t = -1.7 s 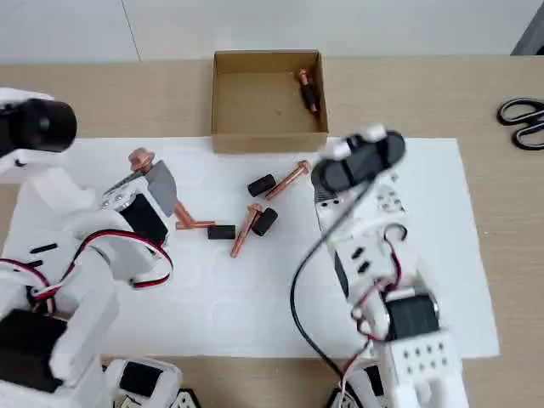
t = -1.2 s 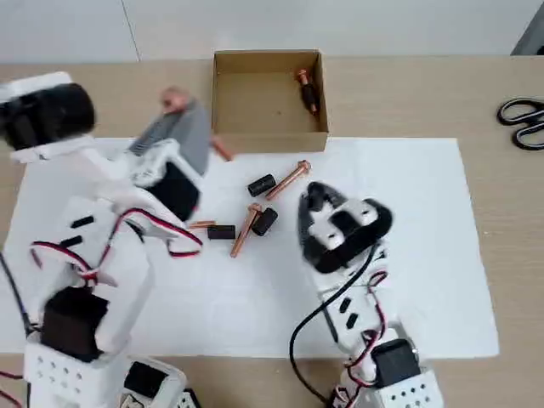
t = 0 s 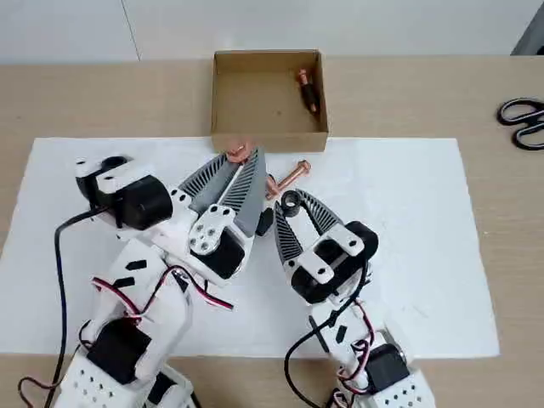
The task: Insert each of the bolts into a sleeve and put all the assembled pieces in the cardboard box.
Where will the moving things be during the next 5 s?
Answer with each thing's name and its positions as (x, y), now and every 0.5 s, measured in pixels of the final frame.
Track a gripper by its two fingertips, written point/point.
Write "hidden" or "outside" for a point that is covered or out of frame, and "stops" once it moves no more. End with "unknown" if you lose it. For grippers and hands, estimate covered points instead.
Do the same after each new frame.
copper bolt: (252, 167) (266, 176) (270, 185) (272, 196) (273, 210) (307, 203) (349, 192) hidden hidden hidden hidden
black sleeve: (291, 203) (280, 213) hidden hidden (275, 220) (308, 211) (349, 199) hidden hidden hidden hidden
left gripper: (235, 152)/(259, 147) (249, 161)/(274, 159) (256, 170)/(280, 171) (259, 177)/(289, 187) (258, 180)/(308, 208) (230, 177)/(267, 197) (196, 172)/(211, 178) (181, 178)/(187, 179) (179, 183)/(185, 184) stops
right gripper: (276, 202)/(298, 190) (268, 211)/(289, 199) (266, 213)/(287, 201) (265, 213)/(286, 200) (264, 213)/(286, 200) (297, 202)/(320, 191) (338, 187)/(363, 180) (342, 168)/(364, 163) (307, 131)/(326, 126) (287, 105)/(305, 100) (284, 100)/(304, 95)

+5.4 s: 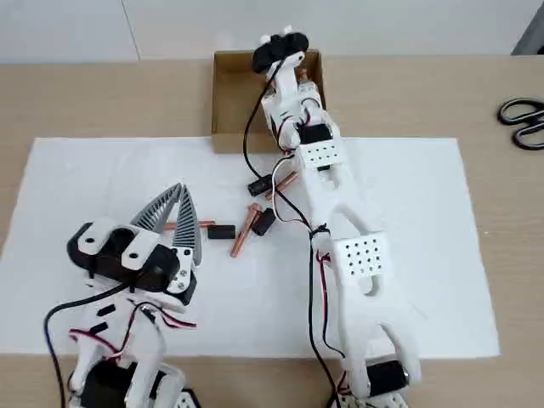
left gripper: (179, 183)/(185, 184) (179, 183)/(185, 184) (179, 183)/(185, 184) (179, 183)/(185, 184) (179, 183)/(185, 184) (179, 183)/(185, 184) (179, 183)/(185, 184) (181, 188)/(187, 190) (184, 194)/(190, 195) stops
right gripper: (282, 100)/(305, 94) (278, 78)/(303, 72) (290, 64)/(317, 59) (308, 44)/(340, 38) (327, 25)/(362, 18) (324, 37)/(359, 31) (308, 70)/(339, 66) (282, 118)/(308, 117) (248, 164)/(272, 171) (245, 175)/(269, 187) (252, 180)/(277, 195)

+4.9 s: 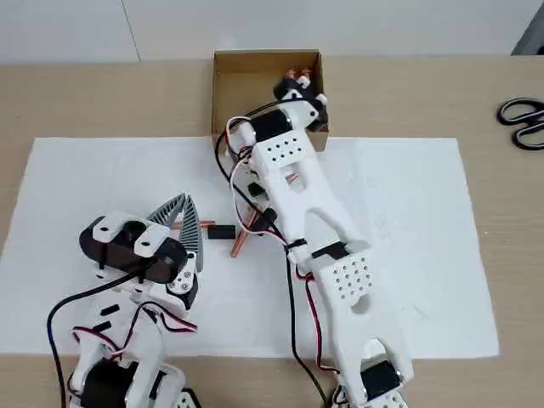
black sleeve: (262, 184) (259, 184) (258, 184) hidden hidden hidden hidden hidden hidden hidden (232, 182)
copper bolt: (289, 179) hidden hidden hidden hidden hidden hidden hidden (298, 207) stops
right gripper: (252, 180)/(277, 195) (252, 178)/(276, 195) (252, 176)/(276, 195) (255, 177)/(277, 195) (257, 177)/(279, 195) (259, 179)/(280, 196) (259, 181)/(280, 196) (259, 183)/(279, 196) (255, 182)/(273, 192) (243, 178)/(260, 189) (230, 175)/(247, 186)

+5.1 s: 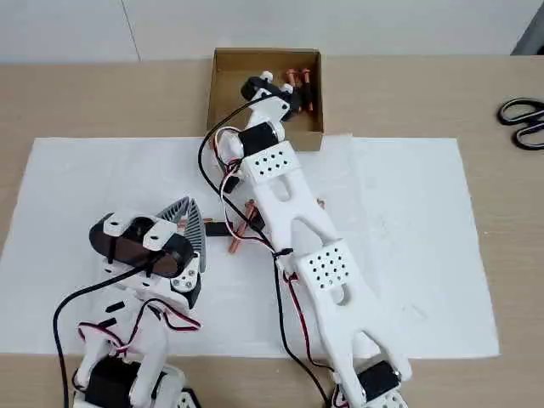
black sleeve: (232, 182) (224, 164) (257, 133) (288, 162) (317, 208) (345, 239) (341, 239) (340, 239) (341, 237) (341, 235) (342, 232)
right gripper: (228, 174)/(244, 185) (219, 159)/(236, 169) (249, 130)/(268, 136) (280, 159)/(299, 163) (309, 203)/(327, 207) (337, 232)/(355, 237) (333, 233)/(350, 236) (331, 233)/(349, 235) stops

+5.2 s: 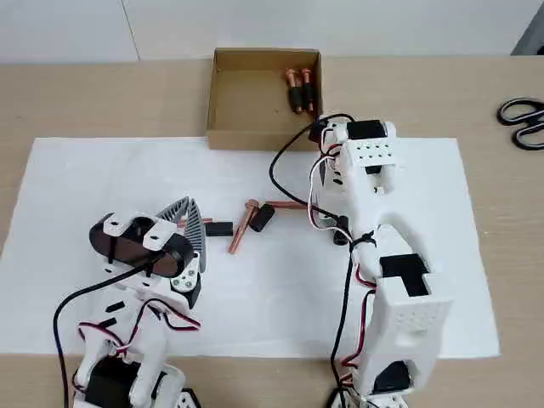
black sleeve: (342, 231) hidden hidden (338, 229) (335, 229) (334, 221) (337, 207) hidden hidden hidden hidden
left gripper: (188, 197)/(193, 199) (188, 197)/(193, 199) (188, 197)/(193, 199) (188, 197)/(193, 199) (186, 198)/(191, 200) (184, 202)/(191, 203) (179, 208)/(188, 207) (163, 217)/(173, 209) (146, 226)/(158, 210) (149, 229)/(159, 207) (156, 230)/(165, 203)
right gripper: (331, 229)/(351, 231) (317, 245)/(357, 230) (320, 241)/(354, 228) (328, 230)/(348, 225) (326, 228)/(345, 225) (325, 217)/(344, 216) (332, 204)/(352, 204) (343, 206)/(362, 205) (353, 209)/(373, 206) stops

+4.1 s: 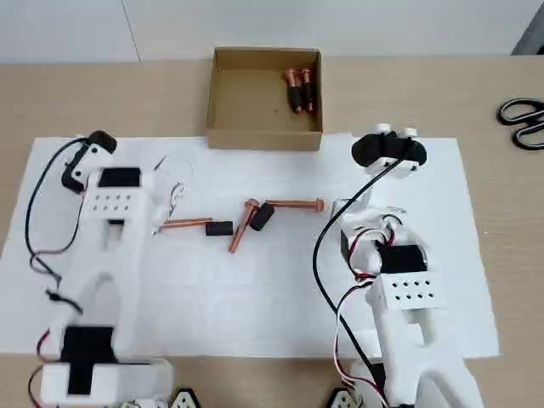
copper bolt: (183, 224) (183, 224) (183, 224) (183, 224) (183, 224) (183, 224) (187, 206) (196, 158) (215, 139) (247, 162) (268, 149)
black sleeve: (219, 229) (219, 229) (219, 229) (219, 229) (219, 229) (219, 229) (220, 232) (223, 236) stops
left gripper: (143, 228)/(155, 211) (150, 229)/(161, 207) (157, 230)/(166, 202) (164, 233)/(172, 202) (168, 239)/(175, 209) (167, 239)/(174, 216) (172, 212)/(179, 199) (181, 163)/(188, 149) (200, 138)/(209, 125) (234, 149)/(248, 141) (256, 136)/(275, 130)
right gripper: (355, 209)/(375, 207) (355, 209)/(375, 207) (355, 209)/(375, 207) (353, 212)/(373, 210) (350, 218)/(370, 214) (350, 218)/(370, 214) (350, 217)/(369, 213) (348, 215)/(368, 211) (341, 204)/(361, 200) (325, 180)/(345, 176) (314, 174)/(335, 167)

